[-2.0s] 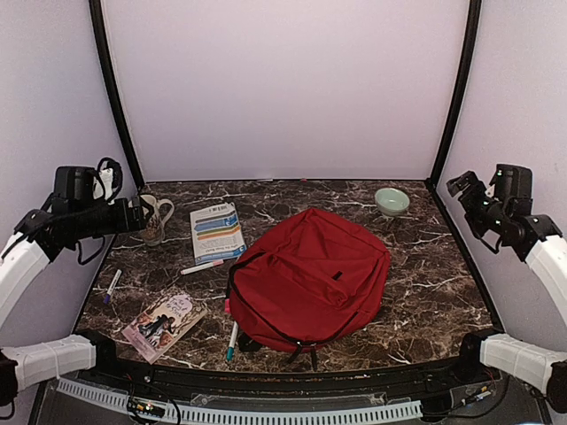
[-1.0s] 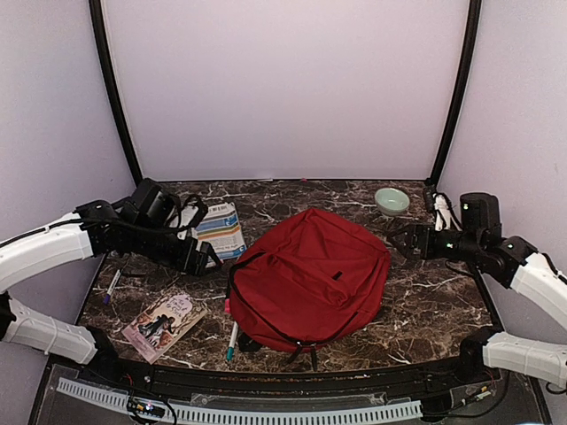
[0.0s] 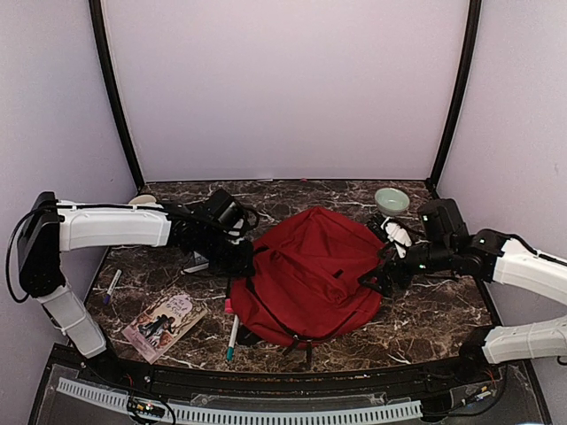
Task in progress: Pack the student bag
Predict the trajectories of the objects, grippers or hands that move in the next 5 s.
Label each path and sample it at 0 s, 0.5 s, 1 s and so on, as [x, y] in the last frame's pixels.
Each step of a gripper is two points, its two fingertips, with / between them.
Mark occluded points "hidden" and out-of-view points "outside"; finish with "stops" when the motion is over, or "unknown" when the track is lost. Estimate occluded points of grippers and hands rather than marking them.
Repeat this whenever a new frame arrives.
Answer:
red backpack: [308, 276] [312, 257] [312, 257] [312, 257] [312, 257] [312, 257] [312, 257] [312, 257] [312, 257] [314, 260] [315, 262]
robot's left gripper: [251, 272]/[253, 272] [262, 227]/[265, 227] [243, 221]/[273, 227] [232, 271]/[255, 290] [235, 287]/[256, 306] [238, 303]/[255, 321] [251, 304]/[265, 318] [258, 304]/[270, 316] [264, 314]/[265, 314] [269, 287]/[270, 288] [271, 295]/[271, 296]
robot's right gripper: [359, 281]/[377, 256] [350, 303]/[360, 271] [335, 304]/[345, 272] [332, 281]/[350, 251] [342, 248]/[373, 231] [357, 239]/[389, 227] [357, 244]/[387, 230] [360, 243]/[390, 229] [359, 247]/[389, 232] [328, 278]/[350, 253] [293, 291]/[308, 262]

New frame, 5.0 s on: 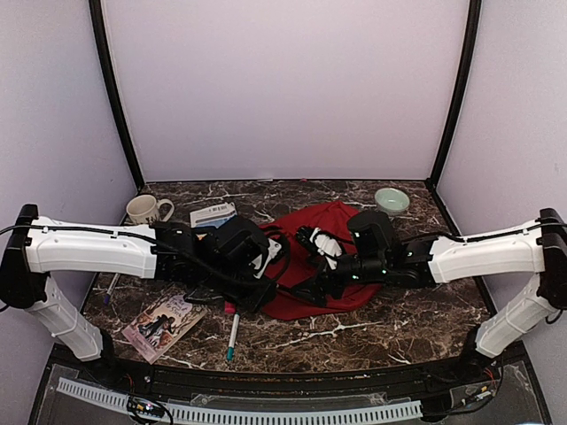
red backpack: [315, 262] [315, 262] [315, 262] [315, 266] [317, 266] [317, 266] [316, 277] [320, 276] [324, 277] [328, 281] [330, 282]
robot's left gripper: [272, 296]/[273, 296] [272, 296]/[273, 297] [268, 292]/[269, 293] [260, 286]/[261, 287] [268, 284]/[269, 284] [268, 283]/[268, 283] [244, 263]/[245, 263] [260, 253]/[261, 253] [266, 257]/[267, 257] [266, 248]/[267, 248] [268, 247]/[269, 247]
robot's right gripper: [290, 292]/[305, 263] [284, 293]/[291, 275] [289, 296]/[289, 296] [306, 308]/[313, 289] [284, 291]/[296, 265] [285, 288]/[285, 287] [317, 300]/[322, 287] [279, 259]/[295, 235] [278, 259]/[278, 258] [303, 272]/[303, 272] [303, 278]/[305, 274]

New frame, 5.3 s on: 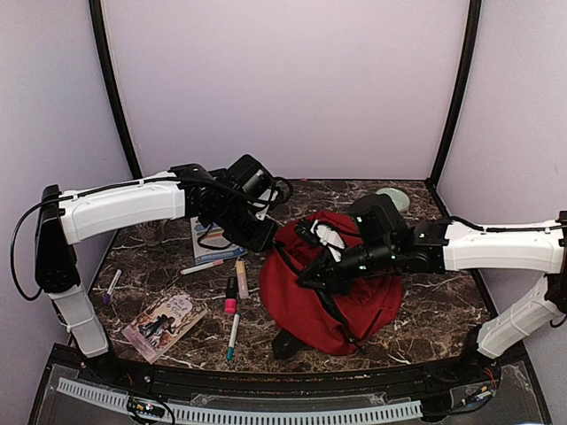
red backpack: [331, 282] [328, 282] [321, 282] [320, 282] [320, 282] [321, 282] [301, 271] [300, 270] stops
pale yellow highlighter: [242, 279] [242, 279] [242, 279] [242, 279] hidden hidden [229, 282] [229, 282] [229, 282] [229, 282] hidden
robot's left gripper: [268, 245]/[269, 245] [264, 243]/[265, 243] [218, 251]/[244, 260] [233, 247]/[251, 266] [258, 272]/[266, 297] [268, 295]/[268, 298] [273, 288]/[274, 290] [278, 240]/[291, 270] [318, 281]/[320, 313] [321, 297]/[321, 317] [317, 292]/[318, 294]
robot's right gripper: [298, 284]/[301, 276] [308, 287]/[317, 272] [324, 267]/[341, 252] [363, 248]/[393, 246] [392, 274]/[421, 281] [377, 287]/[400, 292] [341, 241]/[362, 243] [360, 222]/[388, 221] [403, 234]/[435, 237] [417, 243]/[448, 251] [408, 246]/[437, 250]

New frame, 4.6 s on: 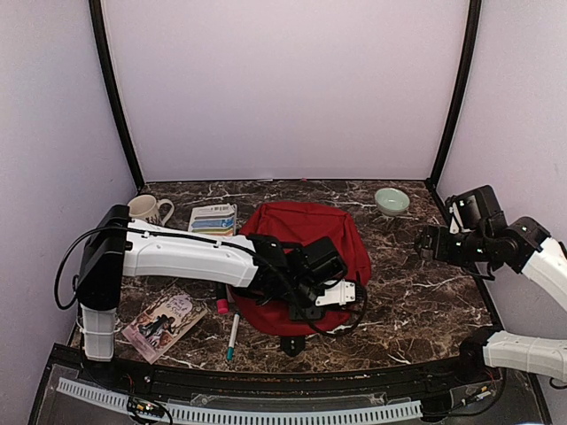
red backpack: [300, 270] [299, 265] [295, 265] [292, 265] [289, 265] [288, 266] [288, 267] [289, 269] [291, 271] [296, 274] [299, 280]
robot's left gripper: [319, 303]/[319, 306] [314, 283]/[314, 284] [301, 279]/[302, 280] [296, 276]/[297, 277] [301, 277]/[301, 278] [304, 278]/[305, 279] [302, 280]/[302, 282] [298, 284]/[298, 285] [302, 281]/[303, 282] [320, 283]/[321, 284] [305, 266]/[320, 289]
robot's right gripper: [416, 245]/[448, 252] [400, 248]/[426, 250] [369, 259]/[386, 244] [366, 282]/[375, 251] [346, 303]/[351, 279] [339, 291]/[342, 280] [341, 285]/[341, 284] [356, 279]/[356, 278] [370, 266]/[370, 265] [371, 268]/[385, 246] [366, 254]/[381, 232]

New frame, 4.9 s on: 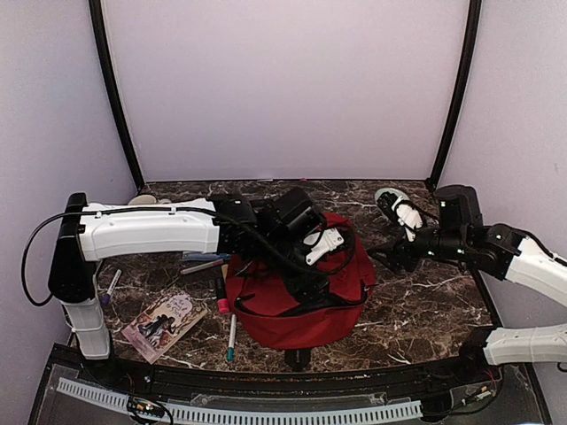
red backpack: [299, 280] [299, 280] [299, 280] [300, 280] [335, 274] stops
robot's left gripper: [311, 268]/[325, 293] [224, 255]/[249, 265] [219, 264]/[244, 268] [215, 268]/[240, 272] [202, 264]/[226, 274] [168, 289]/[192, 304] [164, 314]/[187, 332] [167, 327]/[186, 341] [177, 334]/[177, 334] [213, 301]/[217, 302] [138, 300]/[165, 291]
robot's right gripper: [368, 252]/[383, 230] [347, 243]/[365, 229] [351, 236]/[373, 235] [359, 251]/[360, 251] [396, 254]/[396, 254] [387, 258]/[404, 260] [384, 253]/[407, 258] [386, 246]/[407, 253] [390, 248]/[410, 255] [394, 247]/[414, 253] [398, 253]/[418, 261]

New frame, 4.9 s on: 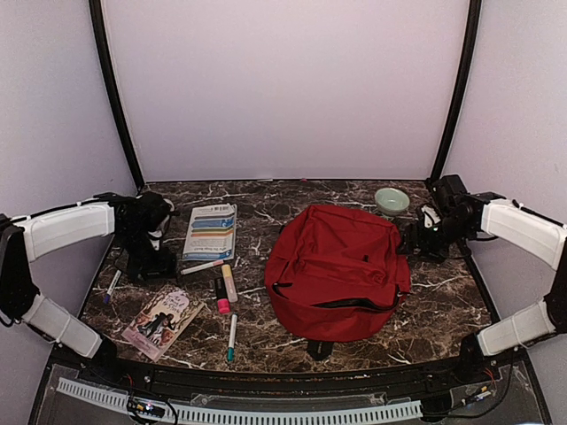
pink illustrated book: [163, 321] [163, 321] [167, 323] [178, 331] [183, 336] [183, 336] [182, 336] [175, 335] [166, 333] [162, 332] [166, 329]
robot's left gripper: [150, 286]/[178, 283] [136, 308]/[158, 291] [147, 308]/[162, 287] [157, 324]/[175, 305] [146, 326]/[167, 311] [149, 320]/[170, 307] [152, 318]/[173, 305] [153, 316]/[172, 303] [158, 321]/[174, 310] [159, 324]/[174, 313] [162, 324]/[174, 315]
robot's right gripper: [397, 251]/[416, 258] [400, 257]/[420, 264] [393, 242]/[411, 249] [319, 252]/[336, 255] [242, 279]/[267, 282] [209, 305]/[235, 313] [195, 314]/[220, 323] [195, 318]/[218, 328] [177, 316]/[195, 325] [172, 309]/[184, 314] [182, 315]/[182, 315]

